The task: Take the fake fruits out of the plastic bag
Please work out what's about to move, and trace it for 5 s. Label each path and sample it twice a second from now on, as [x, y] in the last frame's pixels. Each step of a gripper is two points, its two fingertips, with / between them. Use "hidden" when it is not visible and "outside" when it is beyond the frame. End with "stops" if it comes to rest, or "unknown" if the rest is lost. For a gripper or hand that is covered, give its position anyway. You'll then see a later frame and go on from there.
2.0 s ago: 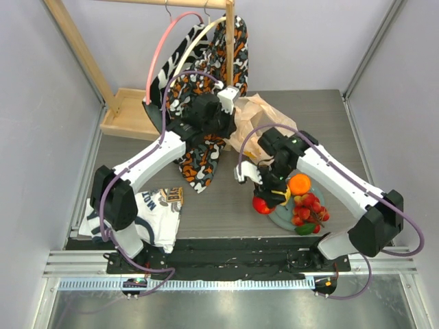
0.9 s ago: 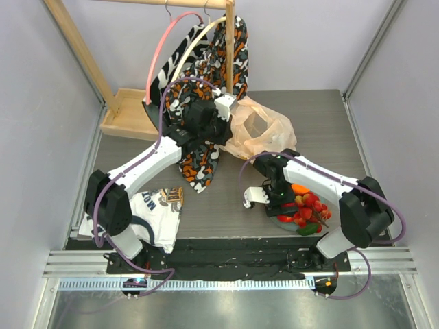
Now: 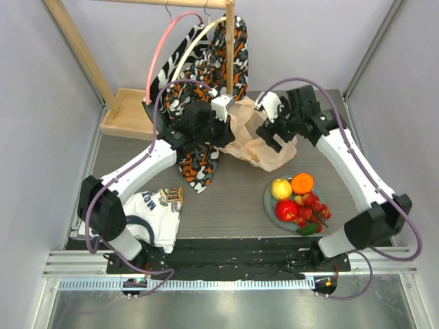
translucent peach plastic bag: [259, 134] [259, 134] [261, 134] [273, 118] [282, 111] [275, 126] [269, 126] [269, 131] [268, 137] [264, 135] [267, 134]
robot's left gripper: [234, 138]/[234, 138] [233, 140]/[233, 140] [234, 140]/[234, 140] [248, 109]/[248, 109] [253, 91]/[253, 91] [244, 137]/[244, 137] [242, 129]/[242, 130] [236, 133]/[236, 133] [230, 158]/[231, 158] [232, 159]/[232, 159] [235, 154]/[235, 154]
robot's right gripper: [267, 144]/[281, 123] [257, 138]/[274, 124] [270, 138]/[279, 130] [306, 84]/[306, 84] [325, 81]/[325, 81] [300, 100]/[320, 88] [261, 112]/[269, 107] [270, 166]/[280, 161] [270, 143]/[286, 136] [268, 143]/[283, 133] [276, 135]/[277, 134]

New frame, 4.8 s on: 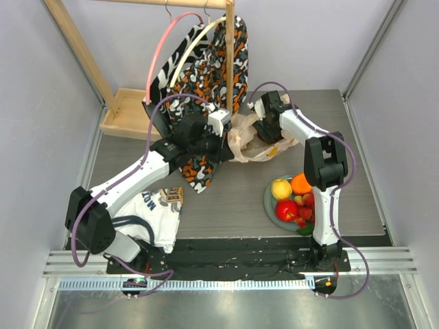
translucent peach plastic bag: [263, 134] [272, 135] [279, 136] [280, 130] [286, 122] [281, 122] [280, 122] [280, 122] [279, 123] [276, 123] [278, 115]
dark purple fake grapes: [268, 135] [268, 131] [269, 121] [276, 99] [284, 120] [289, 164] [290, 185] [291, 189] stops
robot's left gripper: [234, 156]/[234, 156] [237, 149]/[237, 149] [240, 143]/[240, 143] [250, 107]/[251, 107] [242, 99]/[249, 102] [239, 101]/[246, 104] [238, 104]/[245, 107] [239, 107]/[246, 109] [240, 107]/[248, 110] [236, 105]/[254, 112] [241, 97]/[260, 109]
robot's right gripper: [270, 141]/[281, 132] [274, 135]/[274, 135] [276, 118]/[276, 118] [298, 61]/[298, 61] [312, 111]/[312, 111] [311, 164]/[312, 164] [307, 176]/[307, 175] [308, 184]/[308, 184] [306, 192]/[311, 185] [304, 189]/[315, 175] [297, 153]/[311, 143]

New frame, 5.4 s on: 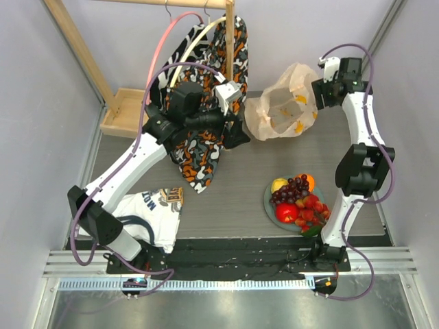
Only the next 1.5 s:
translucent peach plastic bag: [284, 105] [284, 106] [286, 110] [283, 115]
robot's left gripper: [237, 119]/[250, 138] [198, 138]/[215, 156] [131, 154]/[157, 156] [131, 172]/[156, 170]
robot's right gripper: [316, 105]/[332, 100] [316, 149]/[341, 142] [317, 174]/[343, 173] [318, 169]/[343, 169]

